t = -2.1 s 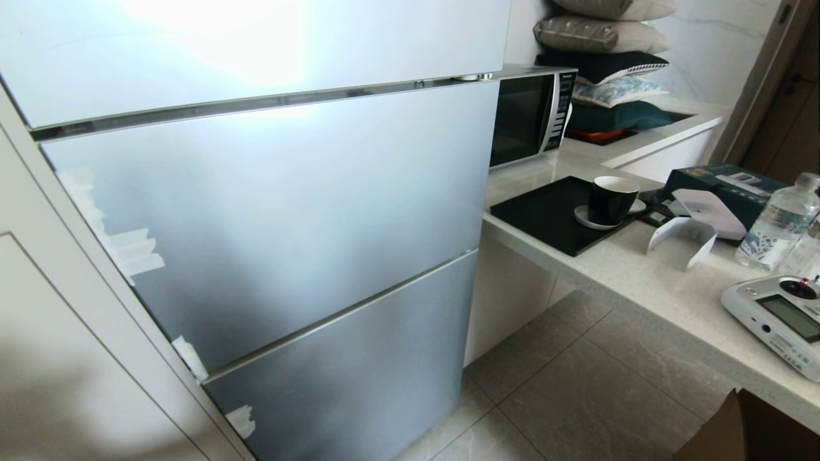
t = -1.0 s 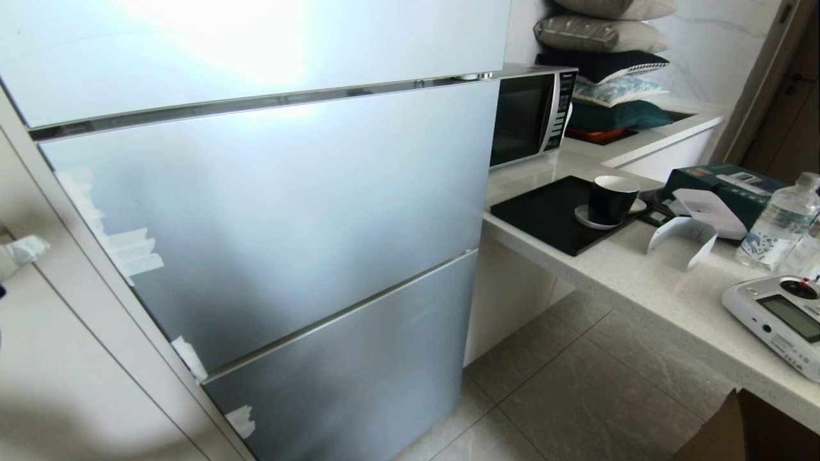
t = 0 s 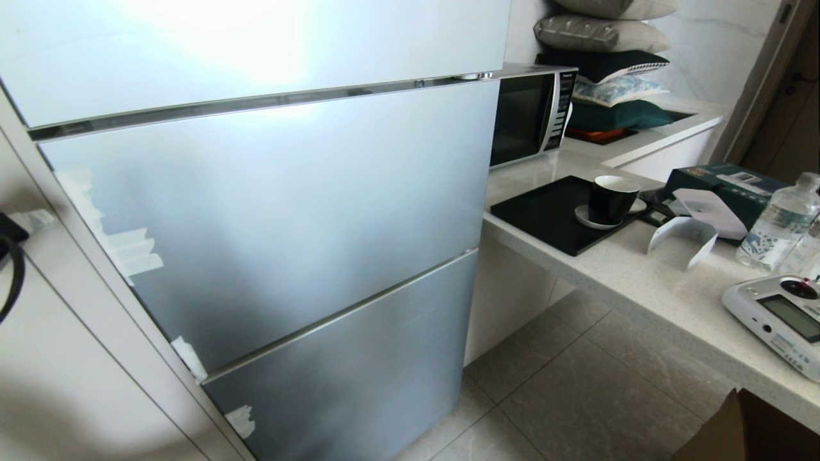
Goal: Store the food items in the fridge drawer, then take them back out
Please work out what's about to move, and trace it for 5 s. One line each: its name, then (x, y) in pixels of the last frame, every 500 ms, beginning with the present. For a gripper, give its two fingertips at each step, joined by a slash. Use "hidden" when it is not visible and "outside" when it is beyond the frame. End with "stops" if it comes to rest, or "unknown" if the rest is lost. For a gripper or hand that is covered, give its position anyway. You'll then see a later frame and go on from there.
silver fridge door: (300, 209) (300, 209) (300, 209) (300, 209) (300, 209) (300, 209) (300, 209) (300, 209) (301, 212) (302, 217) (299, 228)
left gripper: (55, 215)/(51, 220) (79, 212)/(75, 217) (81, 212)/(78, 217) (83, 215)/(79, 220) (83, 216)/(79, 221) (81, 210)/(77, 216) (82, 211)/(78, 217) (84, 214)/(80, 222) (86, 221)/(82, 229) (88, 235)/(84, 242) (93, 276)/(89, 283)

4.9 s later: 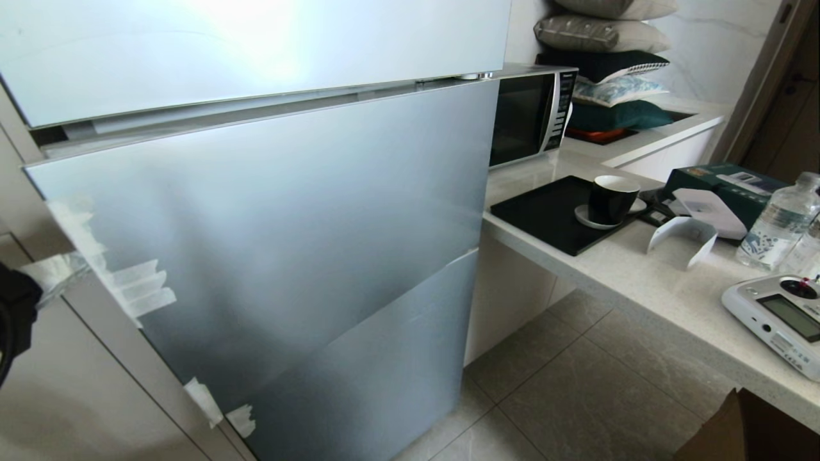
silver fridge door: (299, 224) (301, 237) (356, 272) (574, 306) (647, 266) (650, 240) stops
left gripper: (91, 259)/(87, 266) (99, 323)/(96, 330) (68, 367)/(71, 376) (49, 360)/(54, 369) (23, 400)/(28, 407) outside outside outside outside outside outside

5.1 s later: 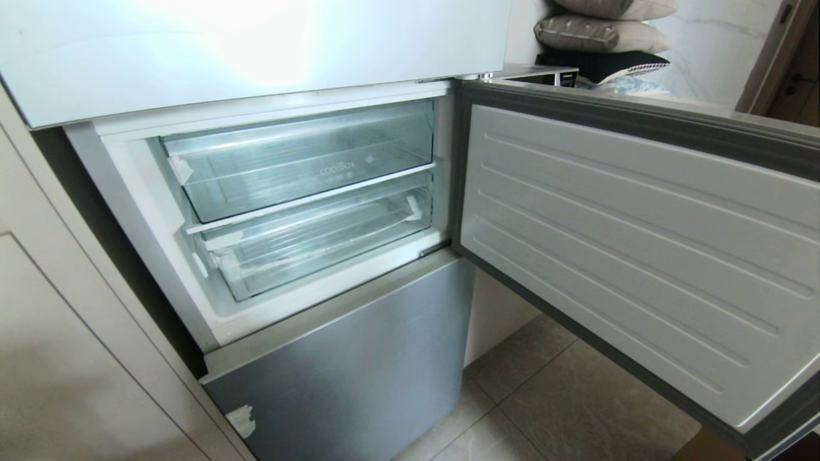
silver fridge door: (650, 236) (650, 236) (650, 236) (649, 235) (647, 234) (673, 234) (692, 233) (700, 232) (738, 235) (801, 250) hidden
clear plastic fridge drawer: (320, 236) (320, 236) (320, 236) (320, 236) (318, 236) (351, 236) (375, 236) (387, 234) (447, 233) (585, 243) (719, 272)

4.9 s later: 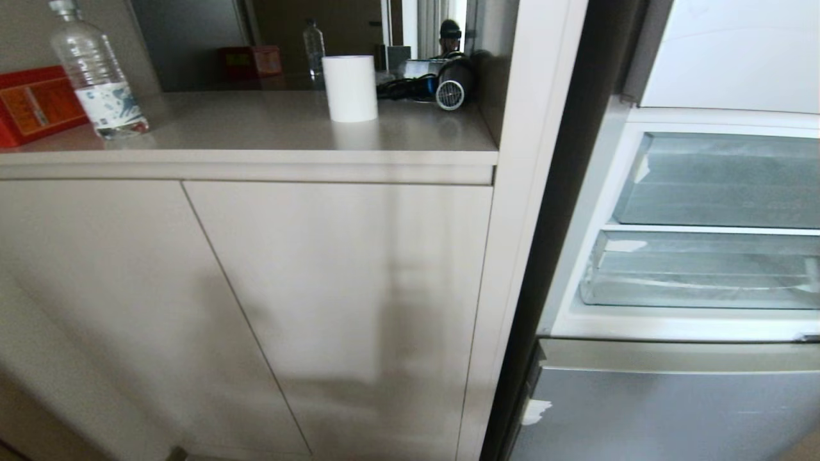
clear plastic fridge drawer: (717, 271) (729, 276) (735, 279) stops
right gripper: outside outside outside outside outside outside (768, 350)/(774, 347) (663, 310)/(693, 307) (630, 303)/(678, 299) (619, 297)/(675, 295) (615, 280)/(675, 278)

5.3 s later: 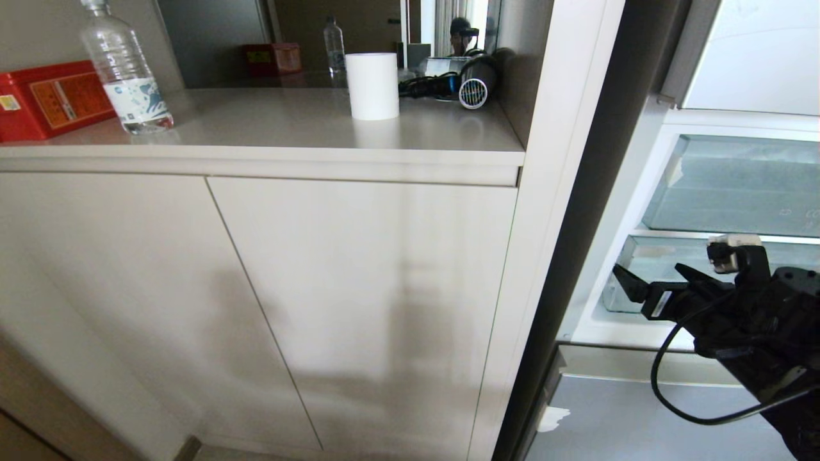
clear plastic fridge drawer: (735, 279) (735, 279) (735, 279) (735, 279) (735, 279) (735, 279) (735, 279) (739, 282) (747, 291) (752, 298) (751, 298)
right gripper: (614, 268)/(676, 266) (612, 266)/(674, 263) (611, 266)/(672, 262) (611, 269)/(672, 266) (610, 264)/(670, 260) (617, 264)/(656, 261) (617, 268)/(625, 266) (625, 277)/(632, 275) (642, 298)/(650, 296) (666, 311)/(686, 309) (678, 305)/(723, 301)

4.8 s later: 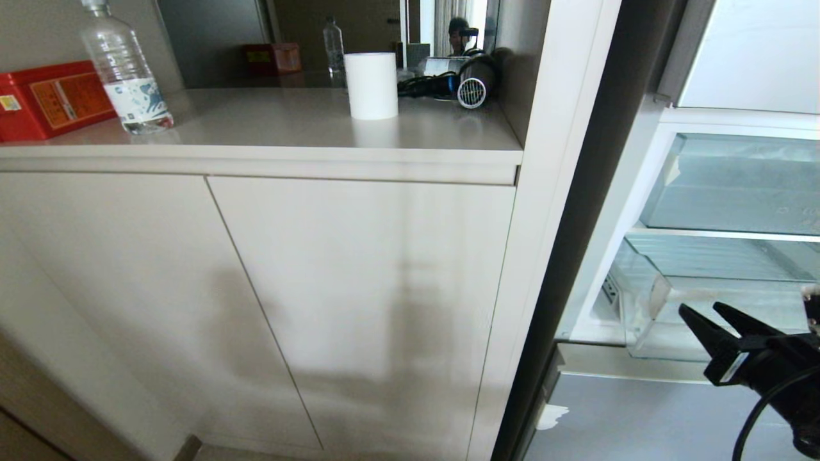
clear plastic fridge drawer: (751, 298) (751, 298) (751, 298) (751, 298) (751, 298) (758, 311) (774, 337) (776, 340) (783, 351) stops
right gripper: (680, 307)/(715, 305) (688, 296)/(741, 291) (738, 267)/(782, 266) (755, 265)/(778, 266) (748, 266)/(762, 268) (752, 284)/(766, 285) (775, 315)/(789, 316) (805, 342)/(817, 343) outside outside outside

